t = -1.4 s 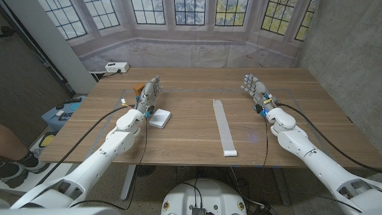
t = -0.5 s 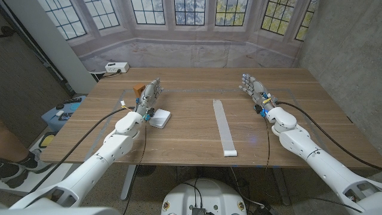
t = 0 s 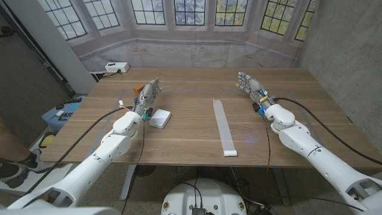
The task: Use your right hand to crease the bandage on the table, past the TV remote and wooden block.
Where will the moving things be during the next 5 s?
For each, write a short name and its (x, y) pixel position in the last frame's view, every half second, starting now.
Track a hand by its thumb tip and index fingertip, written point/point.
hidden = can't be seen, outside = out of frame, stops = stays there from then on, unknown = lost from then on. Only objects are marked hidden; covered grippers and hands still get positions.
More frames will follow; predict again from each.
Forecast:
right robot hand: (236, 85)/(239, 73) (233, 83)/(234, 72) (230, 82)/(229, 71) (226, 81)/(224, 71) (221, 79)/(219, 71) (215, 78)/(215, 70) (212, 79)/(210, 73) (208, 81)/(206, 75) (204, 83)/(202, 78) (204, 88)/(201, 82) (207, 91)/(203, 85)

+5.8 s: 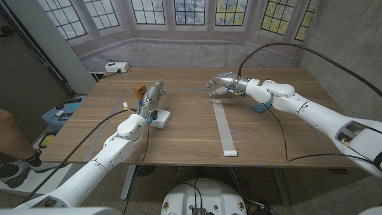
left robot hand: (167, 90)/(162, 79) (168, 90)/(164, 79) (169, 90)/(166, 79) (170, 90)/(167, 79) (171, 91)/(167, 80) (171, 92)/(168, 80) (172, 92)/(169, 81) (173, 93)/(170, 82) (174, 94)/(171, 83) stops
right robot hand: (210, 94)/(206, 89) (212, 96)/(208, 91) (214, 98)/(209, 94) (215, 99)/(211, 96) (215, 100)/(211, 98) (215, 101)/(211, 99) (215, 102)/(211, 100) stops

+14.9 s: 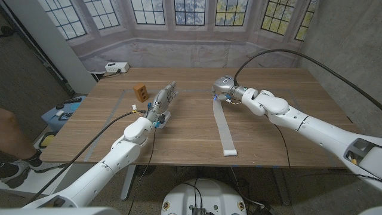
right robot hand: (217, 98)/(214, 97) (217, 98)/(214, 96) (217, 97)/(214, 96) (218, 97)/(215, 96) (219, 98)/(216, 96) (220, 99)/(217, 97) (221, 100)/(219, 99) (223, 102)/(220, 100) (223, 104)/(220, 102) stops

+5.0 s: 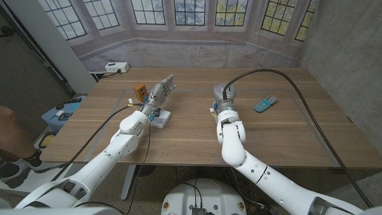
left robot hand: (176, 86)/(173, 75) (175, 86)/(171, 75) (173, 87)/(170, 76) (172, 88)/(168, 77) (171, 89)/(167, 78) (170, 89)/(166, 78) (169, 89)/(165, 79) stops
right robot hand: (221, 105)/(219, 103) (222, 106)/(219, 103) (222, 108)/(219, 105) (222, 110)/(219, 108) (223, 113)/(221, 110) (225, 116)/(223, 113) (228, 117)/(225, 115) (230, 119)/(228, 117) (232, 121)/(230, 119) (234, 123)/(231, 121) (235, 125)/(232, 122)

